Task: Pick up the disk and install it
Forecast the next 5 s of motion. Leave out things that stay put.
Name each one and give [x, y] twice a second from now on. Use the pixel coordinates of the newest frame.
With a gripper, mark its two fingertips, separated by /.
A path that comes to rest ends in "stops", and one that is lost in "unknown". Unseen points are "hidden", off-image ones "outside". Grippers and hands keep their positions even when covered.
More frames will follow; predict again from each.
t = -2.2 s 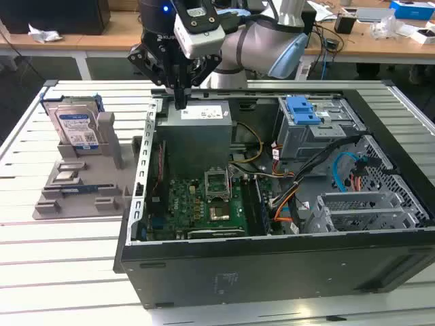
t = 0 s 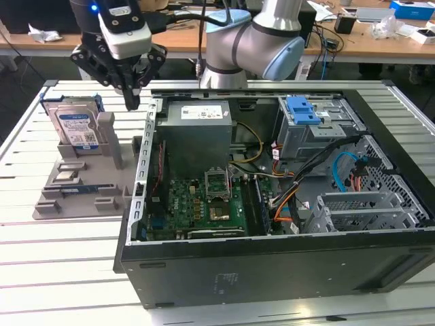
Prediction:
gripper: [137, 107]/[136, 107] [125, 107]/[125, 107] [116, 107]/[116, 107] [106, 107]/[105, 107] [96, 107]/[95, 107] [87, 107]/[87, 107] [76, 107]/[76, 107] [67, 107]/[67, 107] [58, 107]/[57, 107] [50, 107]/[49, 107] [42, 107]/[42, 107]

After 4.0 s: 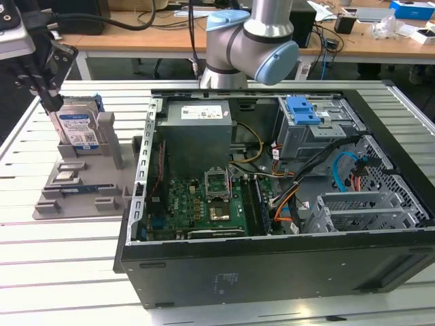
gripper: [58, 107]/[57, 107] [50, 107]/[49, 107] [42, 107]/[42, 107] [33, 107]/[32, 107] [27, 107]/[27, 107] [31, 100]/[31, 100] [33, 97]/[32, 97] [34, 93]/[34, 93] [35, 90]/[35, 90] stops

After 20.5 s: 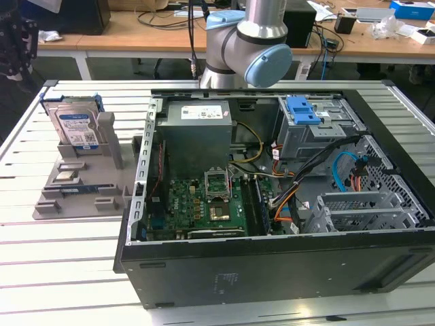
gripper: [29, 87]/[29, 87] [28, 87]/[28, 87] [28, 87]/[28, 88] [28, 87]/[28, 88] [28, 87]/[28, 88] [28, 87]/[28, 88] [31, 83]/[24, 92] [33, 80]/[22, 94] [33, 80]/[22, 93] [37, 76]/[27, 89] [44, 71]/[34, 83]

